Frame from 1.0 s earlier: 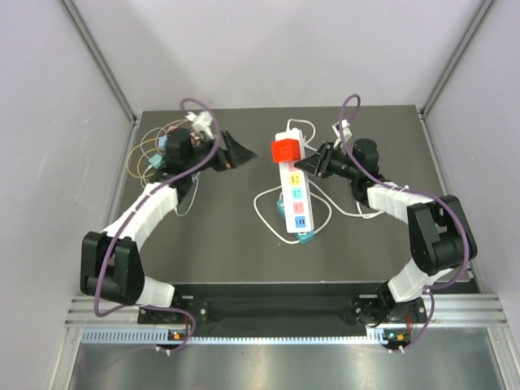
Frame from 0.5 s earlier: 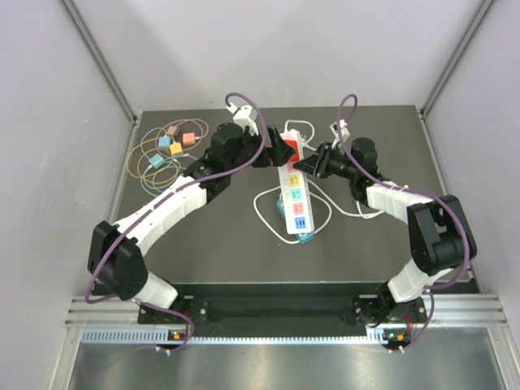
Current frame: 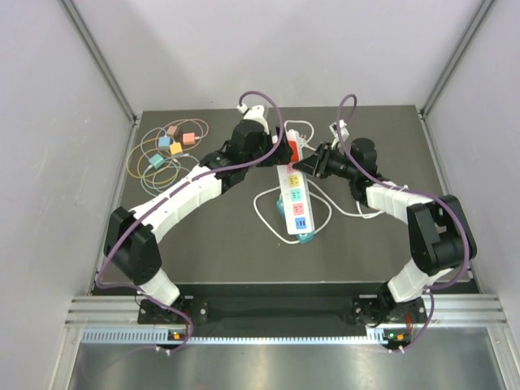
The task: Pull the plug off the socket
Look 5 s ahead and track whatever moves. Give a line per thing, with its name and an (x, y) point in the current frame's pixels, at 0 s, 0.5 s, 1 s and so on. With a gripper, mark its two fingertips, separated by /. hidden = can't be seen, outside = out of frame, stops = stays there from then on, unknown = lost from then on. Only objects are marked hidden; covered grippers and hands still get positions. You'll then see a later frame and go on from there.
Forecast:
red cube plug: (286, 150) (285, 150) (281, 149) (283, 142) (271, 133) (235, 135) (197, 148) (192, 164) (194, 171) (195, 166) (190, 158)
white power strip with coloured sockets: (295, 182) (294, 181) (296, 179) (284, 176) (290, 170) (281, 174) (245, 206) (239, 216) stops
robot's left gripper: (266, 154)/(291, 152) (274, 152)/(293, 151) (269, 154)/(285, 149) (269, 149)/(290, 153) (263, 137)/(281, 133) (214, 134)/(236, 135) (179, 152)/(201, 151) (174, 169)/(196, 168) (176, 177)/(197, 175) (183, 171)/(202, 167) (181, 159)/(194, 150)
robot's right gripper: (293, 165)/(296, 165) (293, 164)/(297, 164) (293, 161)/(296, 161) (289, 163)/(292, 162) (296, 157)/(300, 156) (294, 155)/(296, 155) (247, 189)/(249, 191) (237, 196)/(243, 199) (241, 194)/(256, 191) (278, 179)/(285, 161) (308, 189)/(313, 165)

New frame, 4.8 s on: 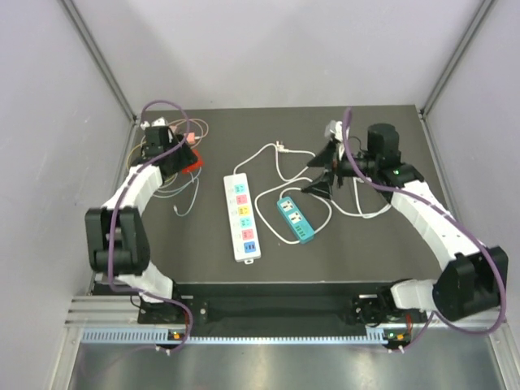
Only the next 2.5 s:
robot's left gripper: (181, 166)/(196, 158) (180, 157)/(192, 147) (177, 165)/(191, 151) (162, 157)/(181, 142) (173, 178)/(192, 169) (168, 178)/(191, 174)
robot's right gripper: (301, 189)/(306, 165) (309, 188)/(314, 165) (314, 184)/(320, 162) (333, 170)/(346, 151) (354, 165)/(380, 149) (381, 158)/(414, 154)

